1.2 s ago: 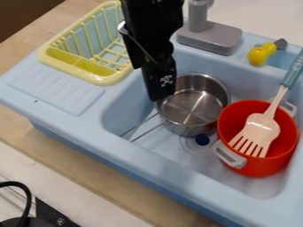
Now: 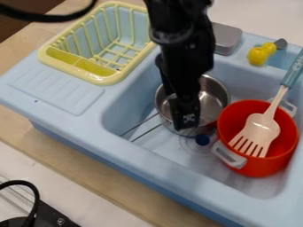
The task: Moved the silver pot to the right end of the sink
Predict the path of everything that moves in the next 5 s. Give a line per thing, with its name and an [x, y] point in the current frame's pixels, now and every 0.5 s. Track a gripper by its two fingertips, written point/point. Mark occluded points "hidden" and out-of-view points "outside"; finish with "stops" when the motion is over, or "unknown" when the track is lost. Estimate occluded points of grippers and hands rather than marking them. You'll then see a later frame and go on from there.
silver pot with wire handle: [190, 105] [190, 105] [190, 105] [191, 105] [190, 104] [188, 94] [182, 83] [173, 73] [152, 59] [131, 45] [115, 36]
black robot gripper: [187, 128]/[175, 96] [197, 141]/[186, 109] [200, 144]/[192, 118] [197, 138]/[194, 127] [197, 134]/[194, 126] [193, 116]/[191, 108] [188, 101]/[186, 94] [182, 89]/[179, 82] [165, 74]/[162, 67] [148, 60]/[146, 53] [134, 50]/[131, 44]

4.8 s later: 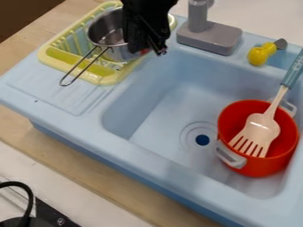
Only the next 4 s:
silver pot with wire handle: [119, 36] [110, 37] [104, 37] [104, 39] [108, 43] [113, 49] [116, 52] stops
black robot gripper: [138, 51]/[135, 45] [127, 49]/[125, 42] [122, 47]/[120, 41] [125, 47]/[123, 41] [129, 51]/[127, 44] [133, 55]/[130, 48] [135, 57]/[129, 47] [136, 54]/[120, 39] [136, 51]/[112, 31]

